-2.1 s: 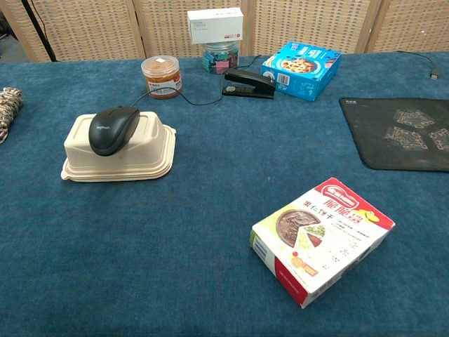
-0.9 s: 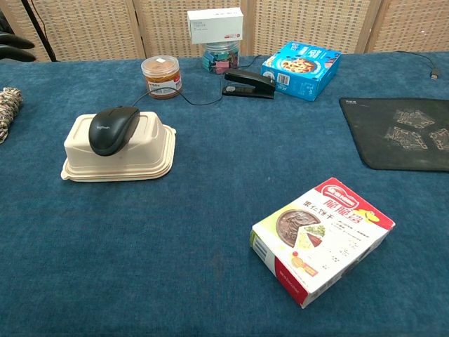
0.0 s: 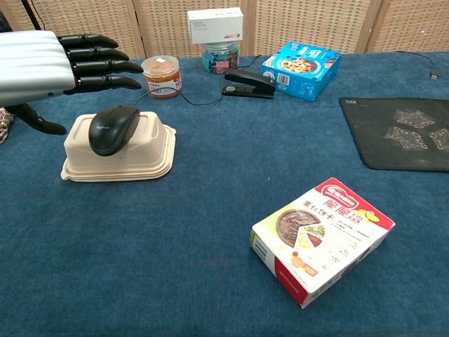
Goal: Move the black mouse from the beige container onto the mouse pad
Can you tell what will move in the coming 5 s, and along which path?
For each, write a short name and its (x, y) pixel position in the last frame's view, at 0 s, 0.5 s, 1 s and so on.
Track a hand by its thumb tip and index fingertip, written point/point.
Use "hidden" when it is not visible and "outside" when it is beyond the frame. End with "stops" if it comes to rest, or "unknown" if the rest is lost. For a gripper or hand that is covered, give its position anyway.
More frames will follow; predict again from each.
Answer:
black wired mouse: (113, 131) (114, 131) (120, 130) (130, 121) (182, 115) (248, 145) (268, 164) (277, 168) stops
left robot hand: (66, 131)/(141, 86) (88, 134)/(161, 96) (100, 133)/(151, 115) (110, 123)/(154, 109) (162, 117)/(208, 103) (230, 144)/(274, 132) (250, 162)/(294, 153) (260, 166)/(308, 151) (251, 147)/(325, 105) (142, 107)/(213, 40) outside

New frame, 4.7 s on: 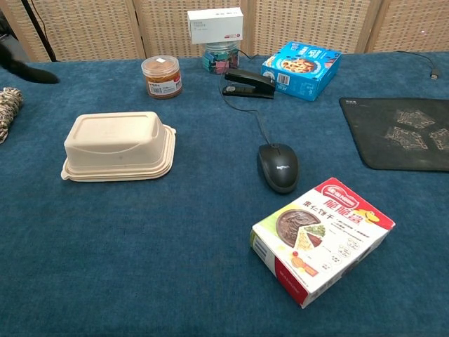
black wired mouse: (279, 168) (279, 168) (279, 168) (279, 168) (279, 168) (281, 167) (293, 159) (295, 158) (296, 155) (303, 138) (359, 112)
right robot hand: outside outside (344, 146)/(336, 56) (274, 169)/(269, 82) (253, 183)/(250, 102) (252, 184)/(250, 108) (283, 176)/(285, 105) (291, 178)/(291, 123) (296, 177)/(296, 136) (300, 160)/(304, 120) (350, 132)/(362, 94)

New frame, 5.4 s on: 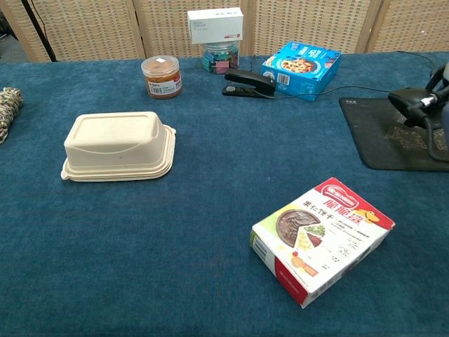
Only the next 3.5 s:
black wired mouse: (419, 108) (440, 114) hidden (430, 127) stops
right robot hand: (406, 124)/(427, 91) (428, 132)/(448, 98) (423, 140)/(446, 105) (418, 146)/(440, 110) (417, 148)/(442, 108) (416, 145)/(448, 97) (406, 124)/(437, 74) (384, 79)/(412, 13)

